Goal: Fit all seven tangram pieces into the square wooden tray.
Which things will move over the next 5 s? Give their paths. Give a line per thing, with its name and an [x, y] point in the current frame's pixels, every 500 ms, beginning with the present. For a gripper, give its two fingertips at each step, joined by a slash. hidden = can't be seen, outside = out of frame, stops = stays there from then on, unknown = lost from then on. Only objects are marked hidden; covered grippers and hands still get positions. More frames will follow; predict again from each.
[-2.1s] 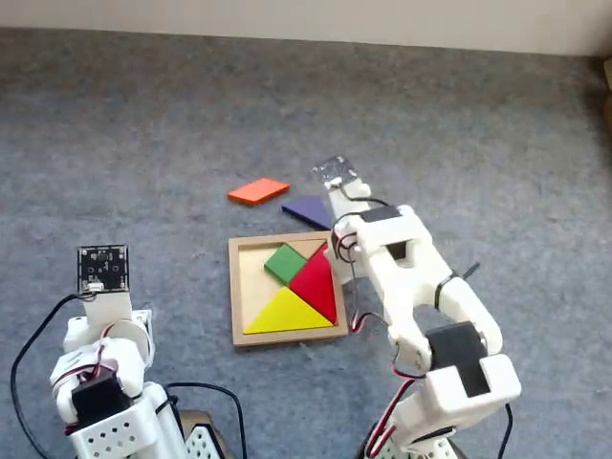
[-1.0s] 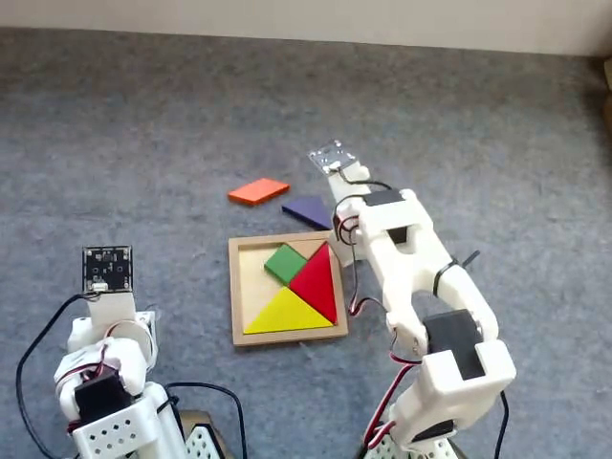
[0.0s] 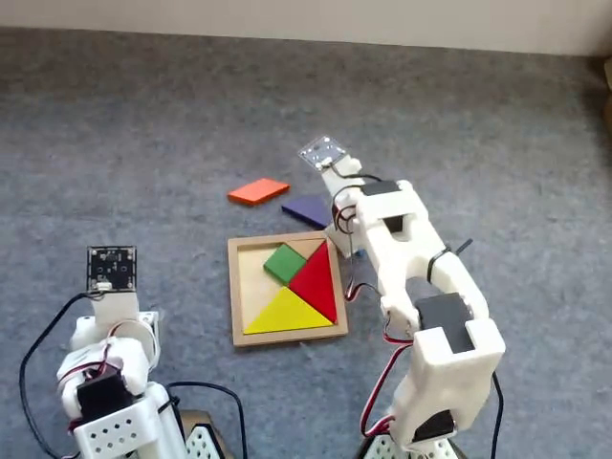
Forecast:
small blue triangle: [359, 251] [351, 246] [317, 261] [283, 277] [272, 288] [270, 289] [274, 285] stops
right gripper: [348, 256]/[366, 243] [340, 251]/[358, 237] [305, 267]/[324, 253] [270, 283]/[290, 270] [258, 299]/[278, 283] [256, 297]/[276, 282] [260, 305]/[283, 283] [298, 276]/[323, 258] [366, 272]/[395, 262] [386, 273]/[422, 269] [395, 282]/[434, 282]

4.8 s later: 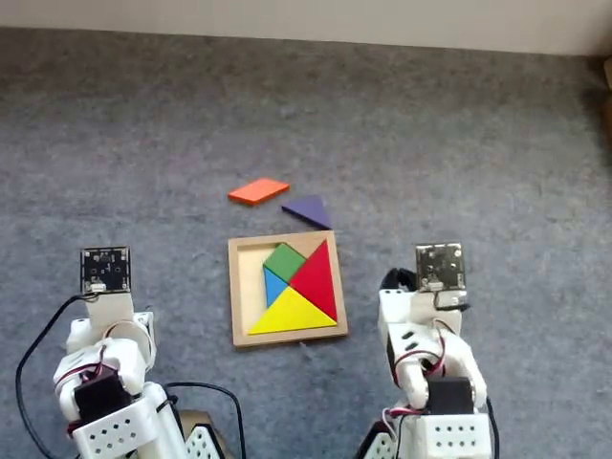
orange parallelogram: [258, 191] [258, 191] [258, 191] [258, 191] [258, 191] [258, 191] [258, 191] [258, 191] [258, 191] [267, 202] [248, 211]
left gripper: [149, 309]/[108, 316] [152, 288]/[108, 296] [154, 268]/[107, 276] [168, 262]/[117, 273] [193, 251]/[145, 255] [223, 235]/[183, 227] [253, 219]/[220, 198] [272, 203]/[246, 180] [274, 219]/[251, 187] [270, 217]/[258, 193] [254, 225]/[241, 203]
right gripper: [390, 273]/[430, 273] [402, 296]/[439, 296] [415, 320]/[448, 320] [417, 325]/[449, 325] stops

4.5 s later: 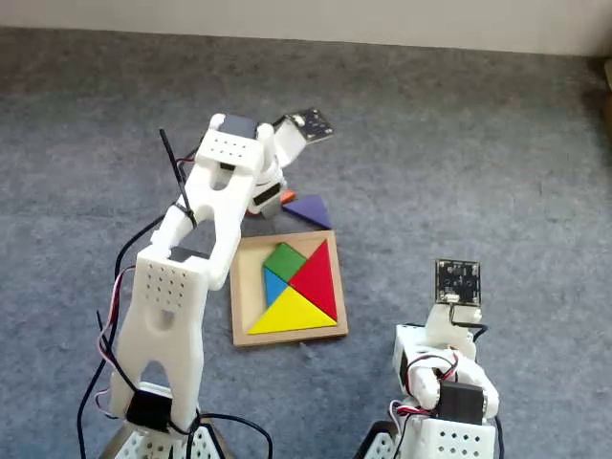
orange parallelogram: [267, 202] [248, 211] [229, 219] [214, 241] [208, 277] [221, 292] [243, 291] [251, 291] stops
left gripper: [270, 217]/[258, 193] [254, 225]/[241, 203] [239, 233]/[223, 213] [227, 254]/[209, 235] [224, 288]/[203, 272] [238, 302]/[215, 287] [260, 301]/[235, 287] [283, 294]/[242, 285] [277, 285]/[224, 282] [266, 284]/[215, 280] [259, 290]/[213, 280]

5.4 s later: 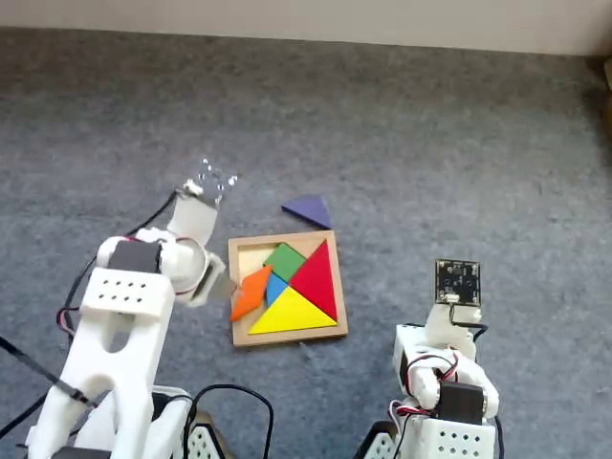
left gripper: [234, 289]/[193, 273] [232, 314]/[196, 291] [243, 313]/[208, 290] [242, 299]/[208, 278] [242, 301]/[208, 280] [242, 293]/[210, 275] [251, 285]/[215, 270] [261, 284]/[220, 272] [261, 284]/[219, 272] [263, 268]/[217, 256] [283, 222]/[245, 202]

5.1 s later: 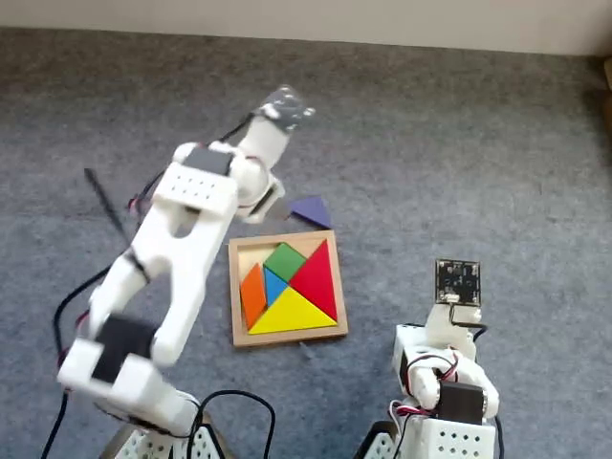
purple triangle: [310, 210] [310, 210] [311, 212] [312, 212] [312, 212] [316, 205] [315, 201] stops
left gripper: [287, 214]/[252, 191] [294, 226]/[286, 189] [303, 235]/[302, 196] [306, 233]/[306, 197] [306, 232]/[306, 199] [308, 221]/[311, 200] [306, 212]/[310, 196] [294, 208]/[290, 191] [285, 163]/[279, 151] [247, 168]/[237, 157] [180, 225]/[169, 219]
right gripper: [417, 325]/[449, 325] [417, 325]/[449, 325] [417, 325]/[449, 325] [417, 325]/[449, 325] [417, 325]/[449, 325] [417, 325]/[449, 325] [417, 325]/[449, 325] [417, 325]/[449, 325] [417, 325]/[449, 325] [408, 324]/[442, 323] [419, 303]/[452, 302]

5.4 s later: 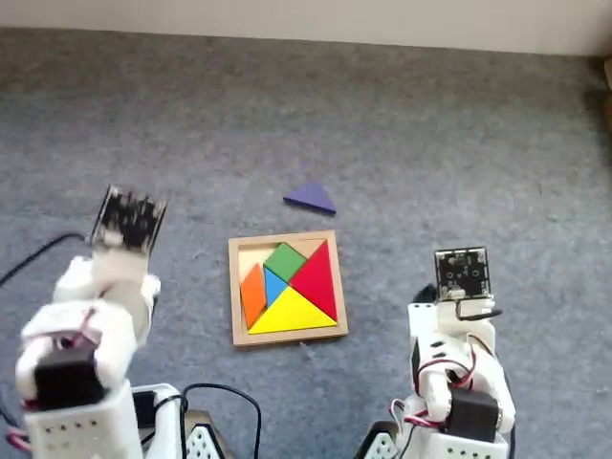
purple triangle: [312, 198] [312, 198] [312, 198] hidden hidden hidden [270, 179] [270, 179] hidden hidden [261, 189]
left gripper: [126, 271]/[115, 269] [121, 290]/[111, 289] [163, 301]/[125, 302] [175, 306]/[132, 306] stops
right gripper: [427, 286]/[461, 285] [388, 264]/[423, 252] [331, 249]/[361, 233] [285, 245]/[311, 228] [276, 235]/[300, 218] [275, 228]/[296, 211] [283, 228]/[300, 209] [268, 222]/[288, 204] [255, 214]/[277, 197] [259, 215]/[278, 197] [265, 219]/[282, 201]

